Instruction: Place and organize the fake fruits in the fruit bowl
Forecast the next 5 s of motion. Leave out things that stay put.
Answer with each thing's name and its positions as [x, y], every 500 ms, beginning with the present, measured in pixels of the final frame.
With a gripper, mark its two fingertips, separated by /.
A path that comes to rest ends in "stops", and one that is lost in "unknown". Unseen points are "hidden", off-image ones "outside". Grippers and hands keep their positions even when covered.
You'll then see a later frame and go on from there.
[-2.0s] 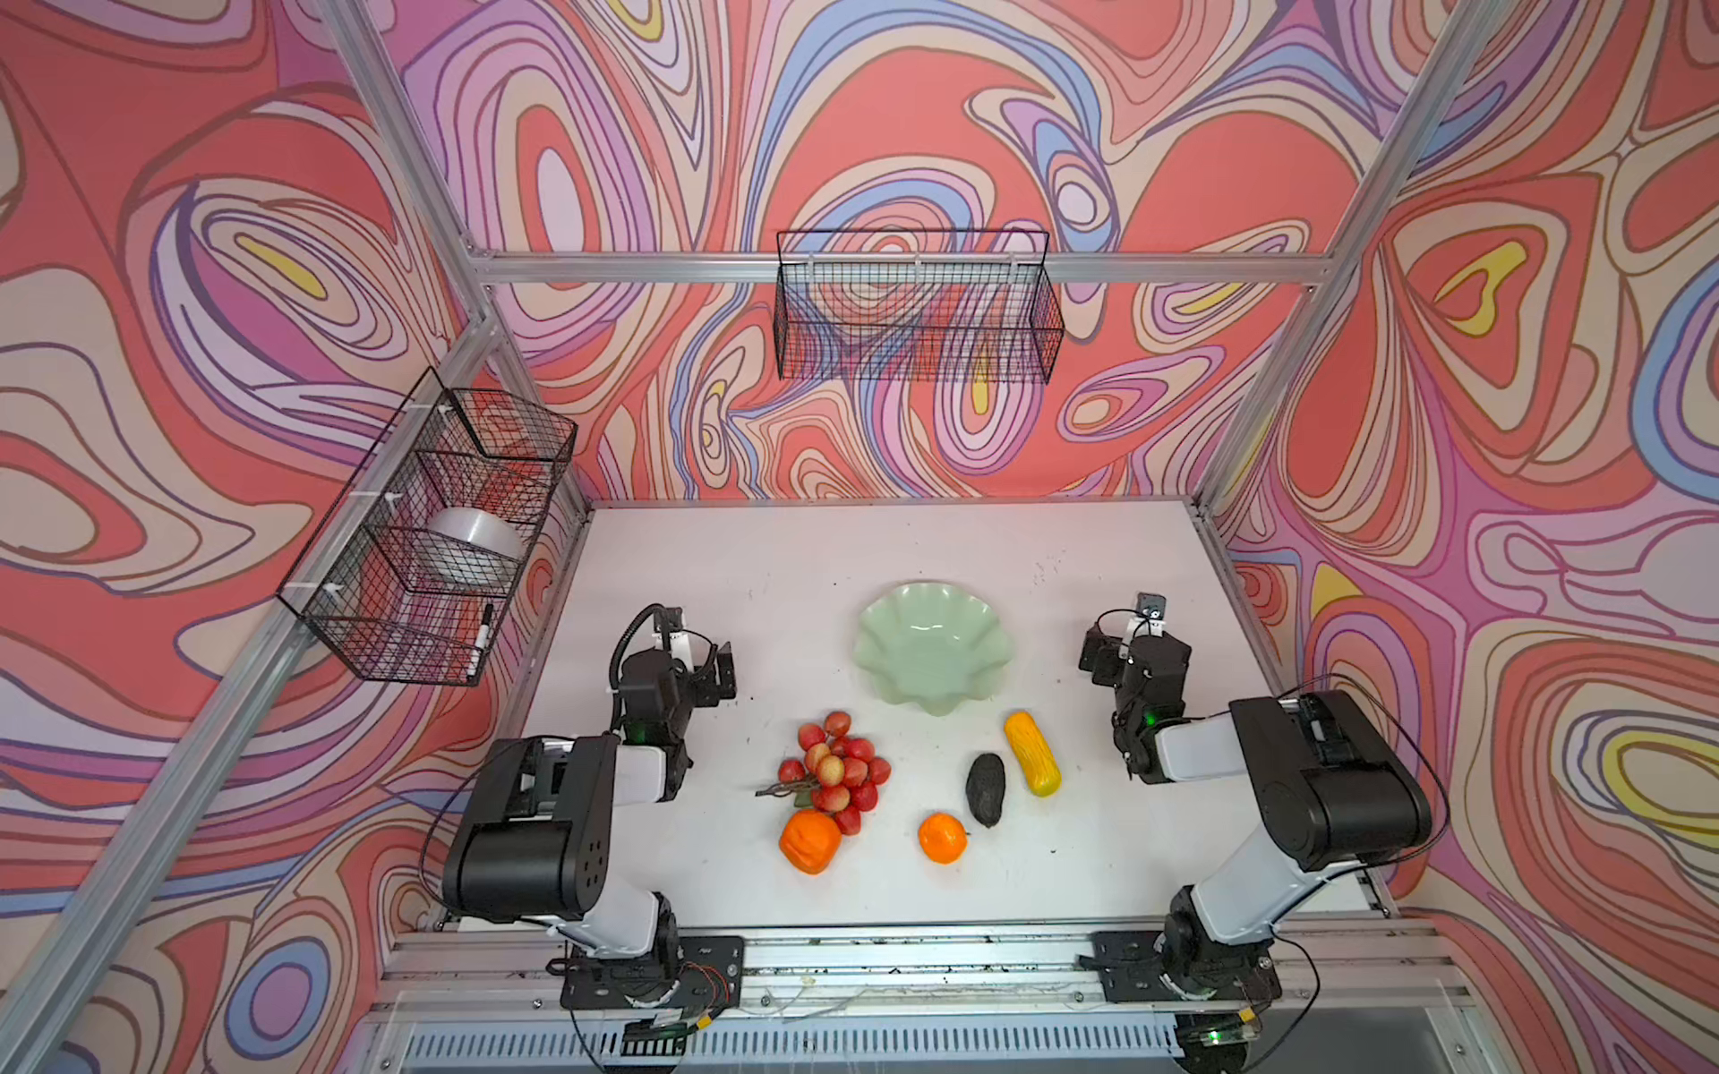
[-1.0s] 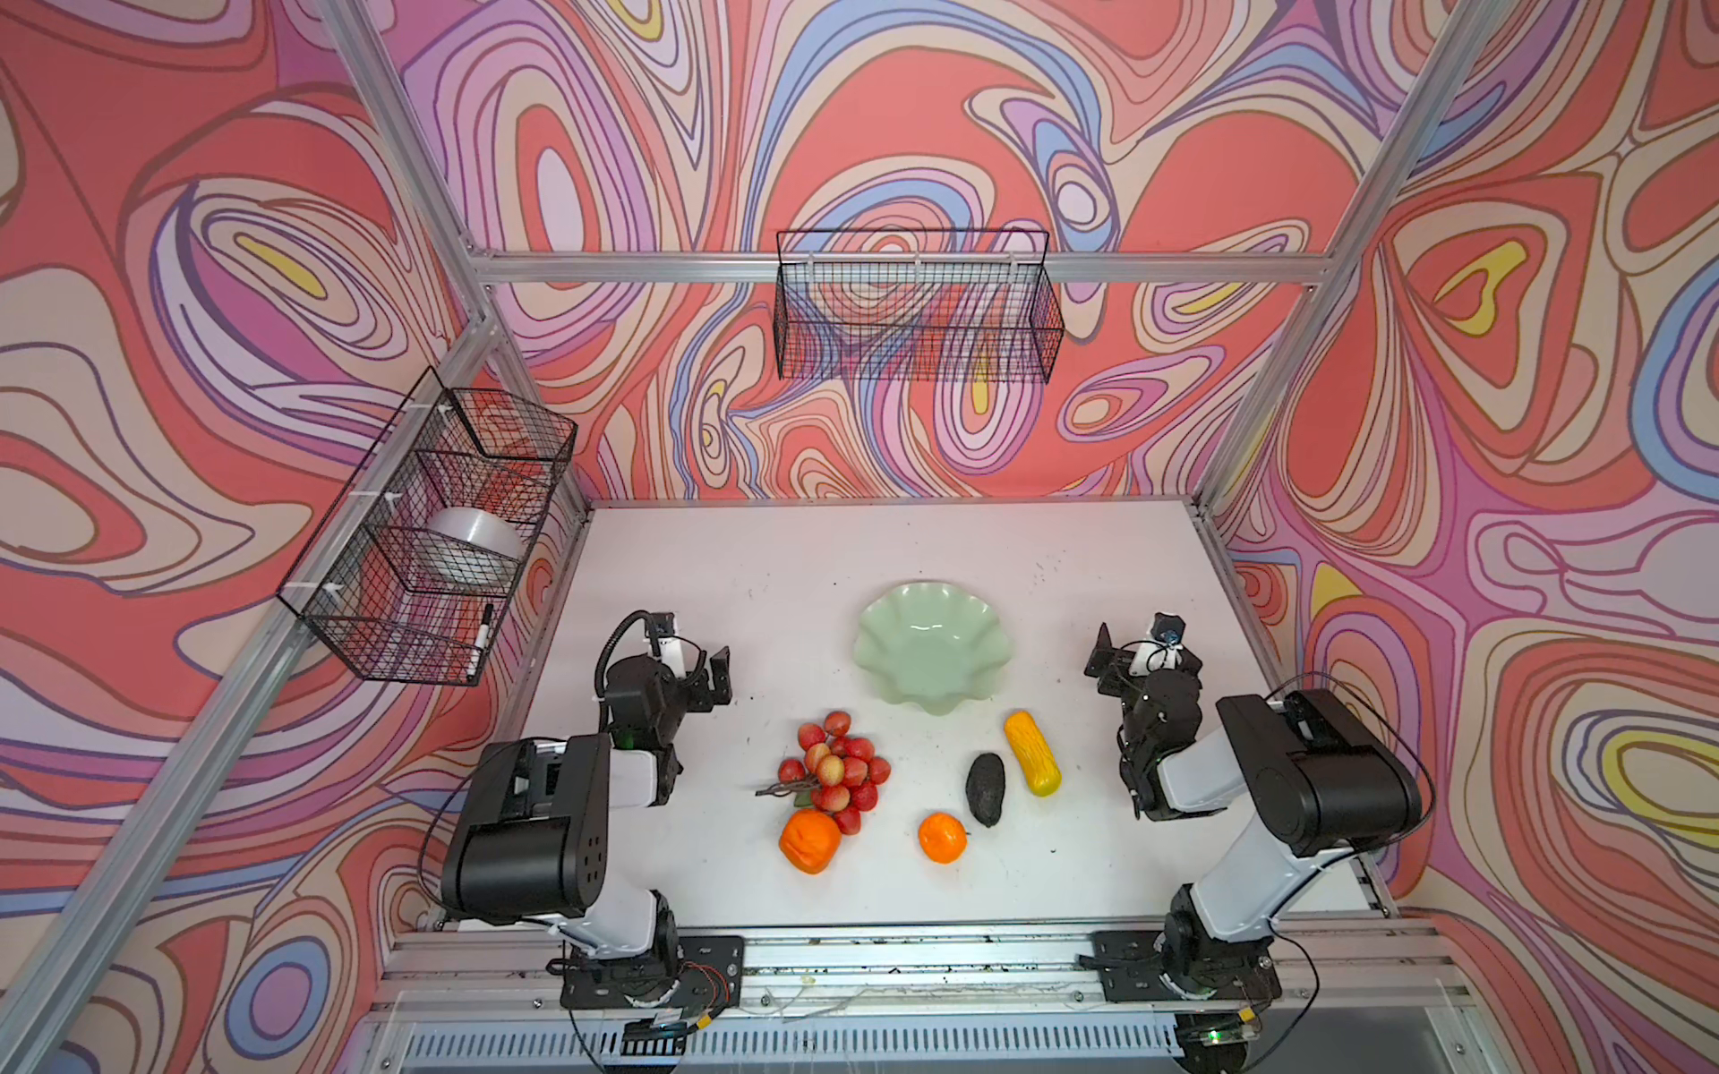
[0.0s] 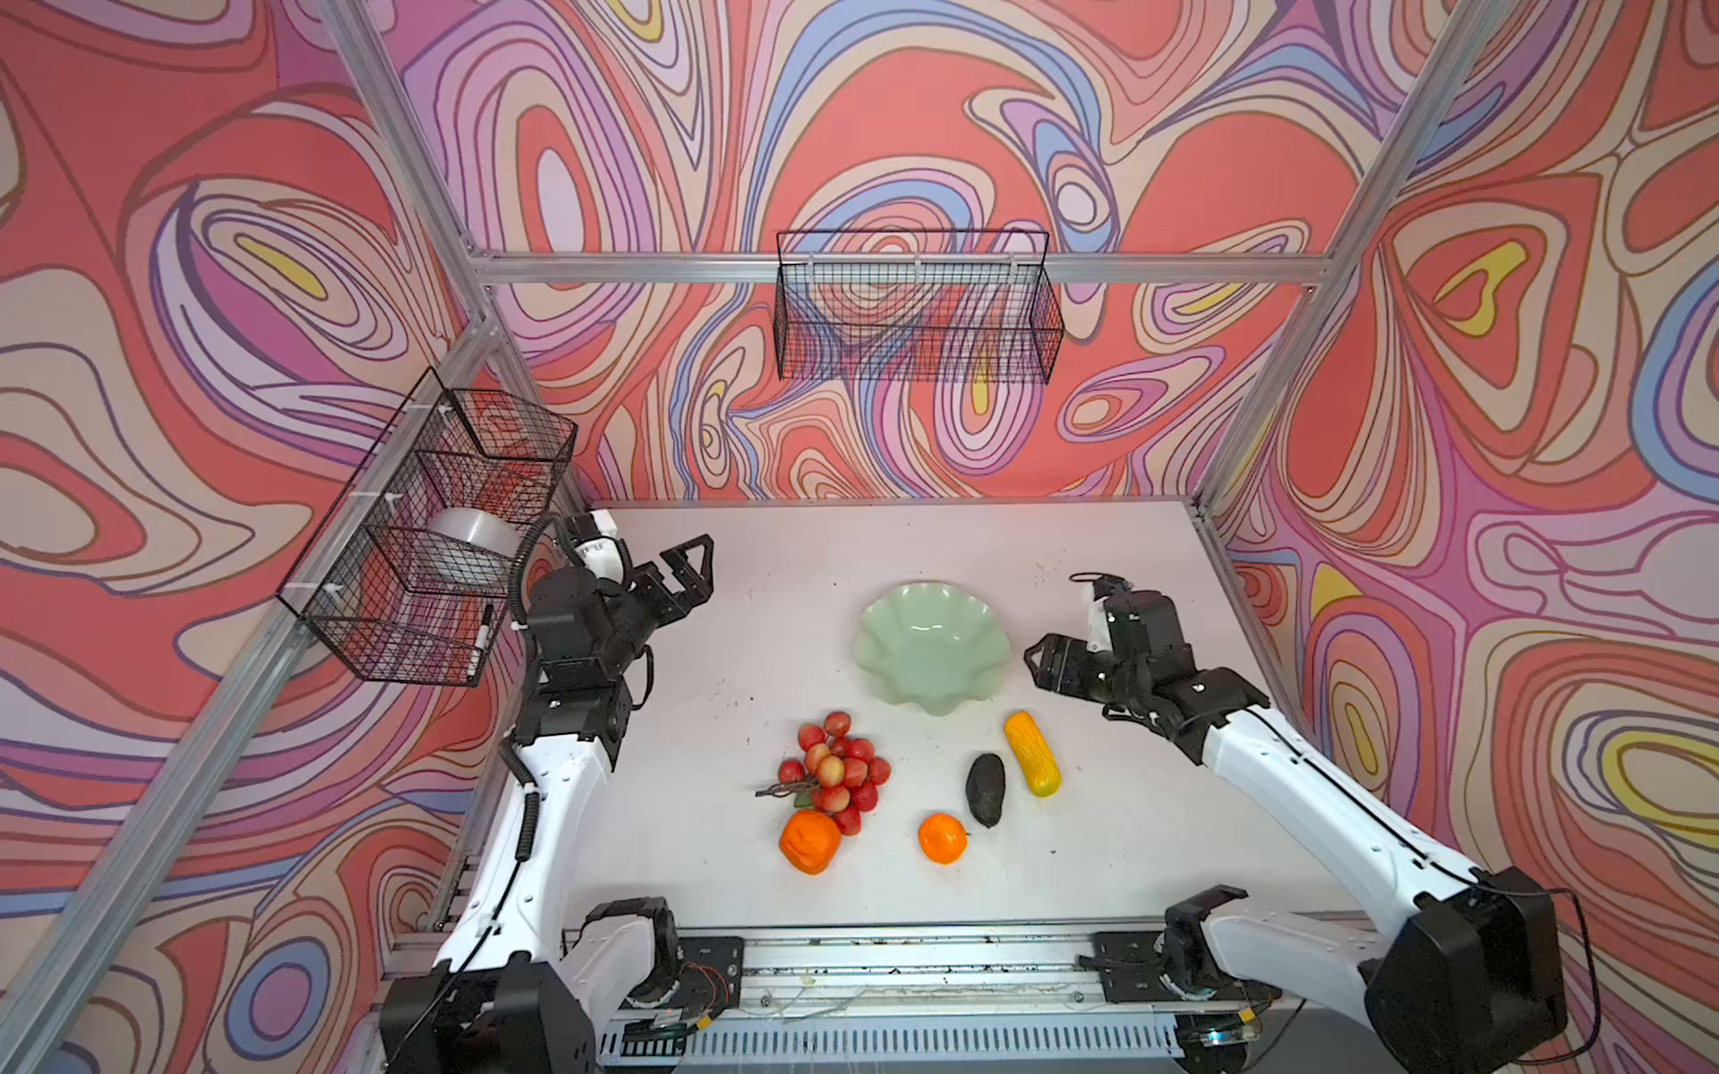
yellow squash: [1031, 752] [1031, 752] [1026, 749] [1003, 636] [919, 636] stops
robot's left gripper: [657, 565]/[708, 541] [671, 602]/[717, 573] [673, 603]/[718, 574] [675, 605]/[718, 573] [679, 623]/[723, 595] [669, 650]/[718, 622] [797, 708]/[850, 706] [895, 806]/[959, 832] [914, 824]/[961, 844] [930, 728]/[964, 739] [943, 633]/[973, 643]
robot's right gripper: [1028, 654]/[1074, 665] [1002, 738]/[1042, 748] [1012, 749]/[1046, 756] [1002, 643]/[1020, 645] [914, 640]/[929, 639] [890, 653]/[928, 649] [942, 562]/[1002, 572] [1045, 627]/[1097, 657] [1052, 637]/[1104, 668] [1054, 645]/[1106, 676] [1062, 664]/[1113, 694]

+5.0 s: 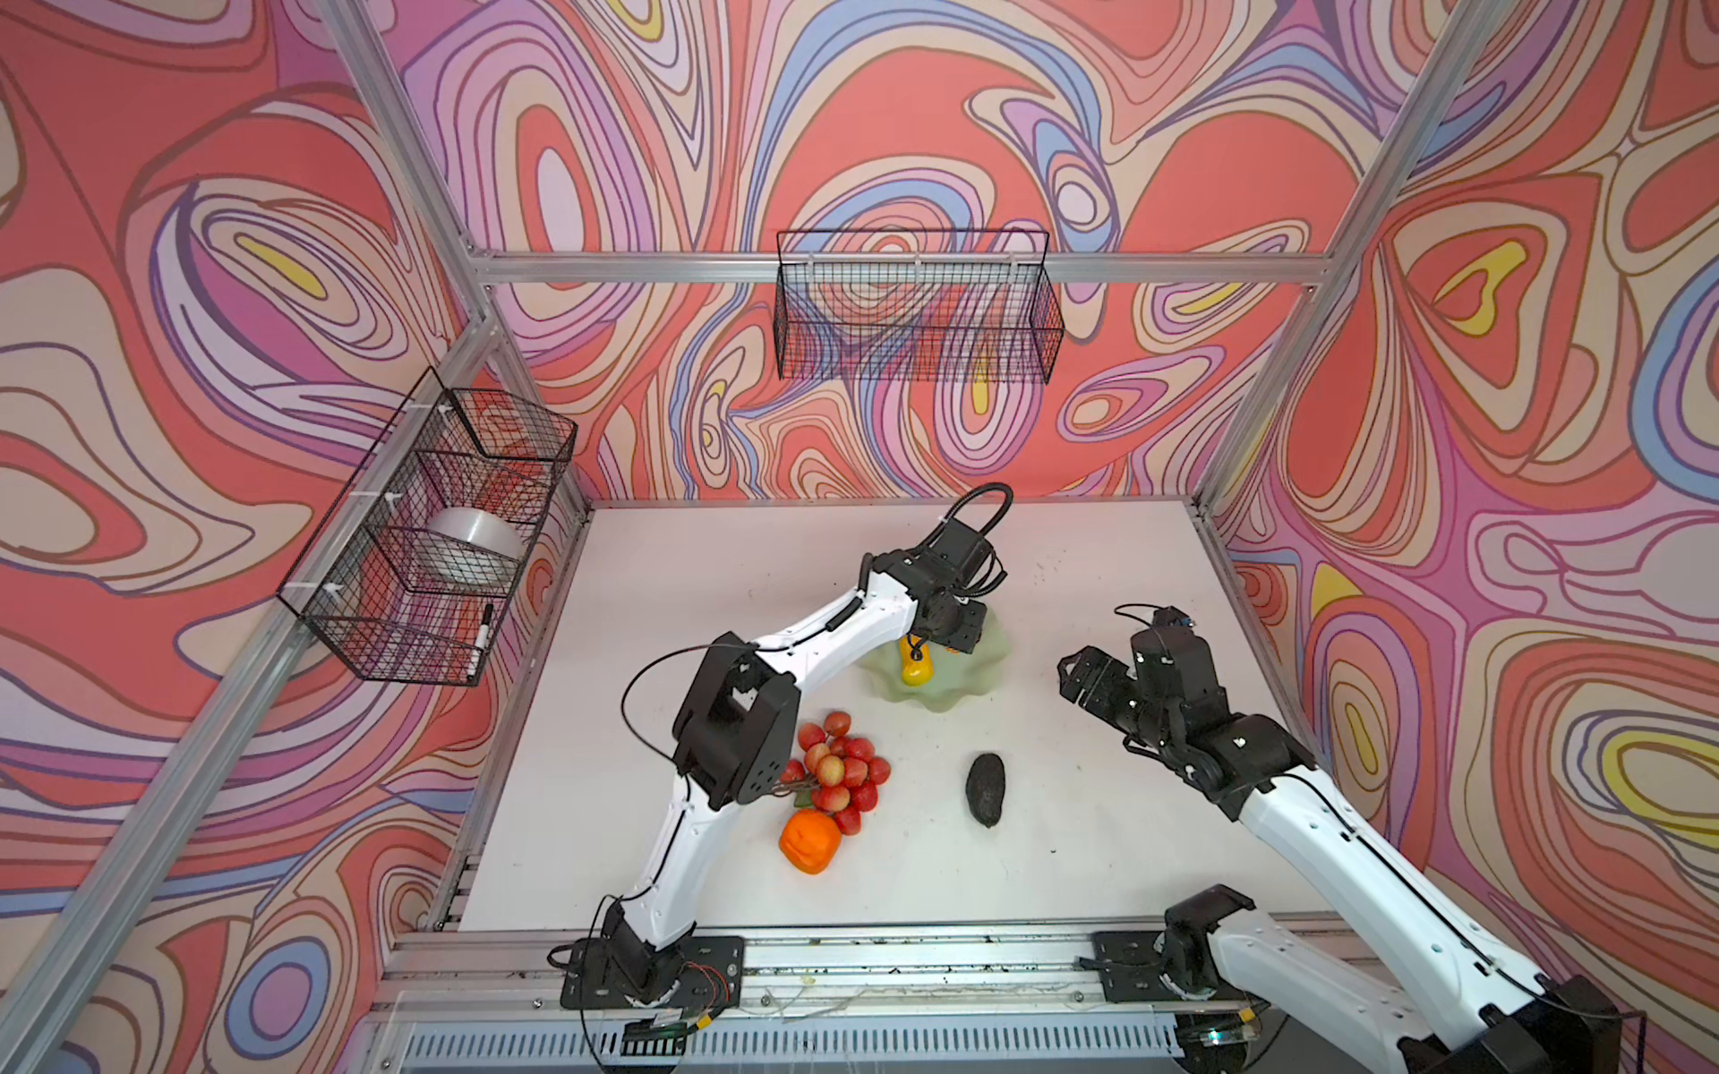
dark avocado: [986, 787] [986, 787] [986, 787] [986, 784] [948, 646] [940, 636] [951, 666] stops
large orange: [808, 840] [808, 840] [808, 840] [808, 840] [808, 840] [808, 840] [808, 840] hidden [792, 827] [855, 666] hidden
robot's left gripper: [946, 626]/[977, 636] [931, 625]/[973, 636] [927, 559]/[984, 570] [805, 542]/[879, 545] [688, 672]/[767, 658] [755, 792]/[818, 783] [765, 838]/[831, 835] [777, 841]/[841, 840] [771, 835]/[811, 836] [830, 665]/[873, 670] [902, 613]/[939, 620]
robot's right gripper: [1062, 663]/[1114, 693] [1022, 711]/[1071, 730] [969, 780]/[1020, 788] [970, 783]/[998, 786] [937, 640]/[965, 639] [925, 637]/[948, 633] [905, 618]/[955, 613] [934, 591]/[988, 593] [936, 587]/[989, 591] [976, 626]/[1031, 637] [997, 634]/[1052, 651]

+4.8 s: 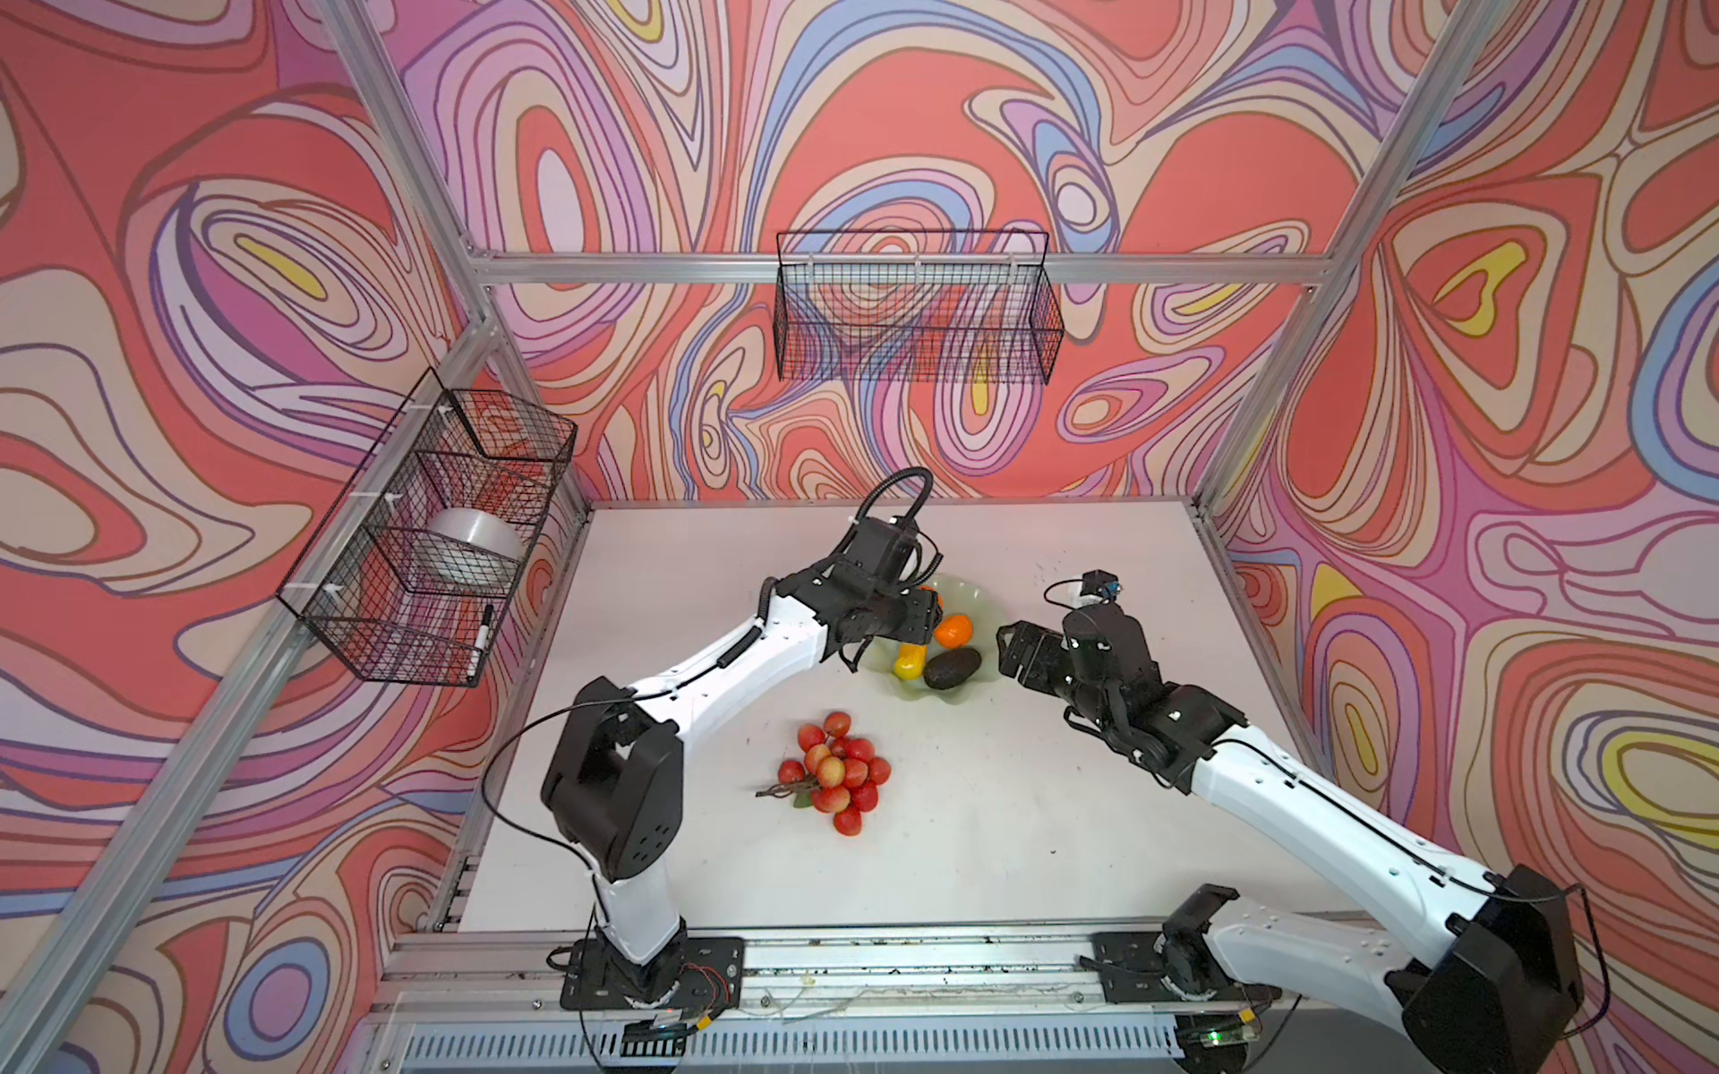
red grape bunch: [833, 771] [833, 771] [833, 771] [833, 771] [833, 771] [834, 772] [839, 777] [843, 791] [904, 685] [935, 650] [934, 658]
robot's left gripper: [899, 607]/[937, 615] [904, 611]/[944, 618] [893, 581]/[954, 591] [748, 570]/[818, 562] [662, 675]/[725, 642] [643, 706]/[700, 663] [638, 717]/[689, 670] [639, 719]/[689, 670] [648, 696]/[695, 650] [648, 679]/[694, 636] [640, 674]/[688, 631]
robot's right gripper: [1000, 631]/[1054, 648] [993, 632]/[1049, 647] [991, 622]/[1047, 633] [901, 656]/[952, 644] [829, 781]/[873, 742] [773, 806]/[800, 751] [778, 816]/[793, 773] [780, 782]/[780, 781] [864, 609]/[864, 608] [927, 585]/[928, 584] [885, 617]/[930, 593]

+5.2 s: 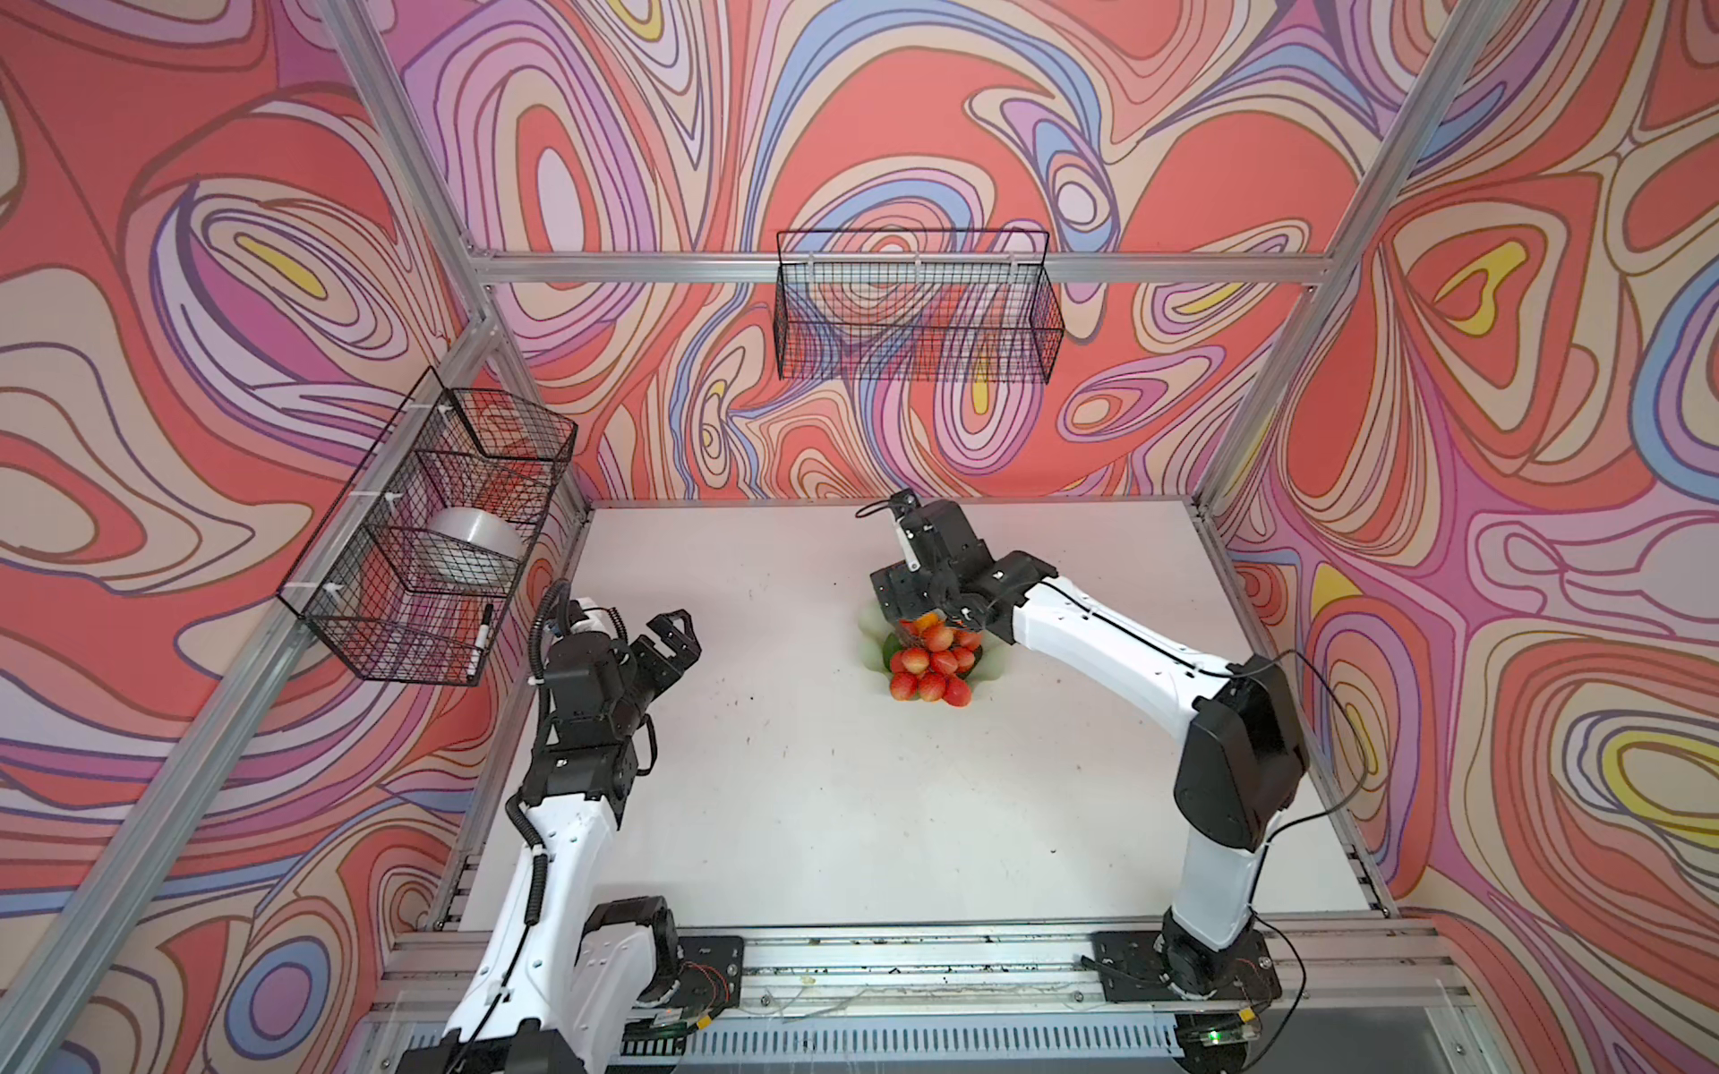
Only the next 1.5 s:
robot's left gripper: [636, 657]/[685, 615] [636, 657]/[704, 643] [640, 679]/[705, 667] [638, 665]/[704, 653]
robot's right gripper: [880, 584]/[938, 560] [1073, 585]/[1139, 595] [1108, 628]/[1172, 642] [1094, 618]/[1156, 627]

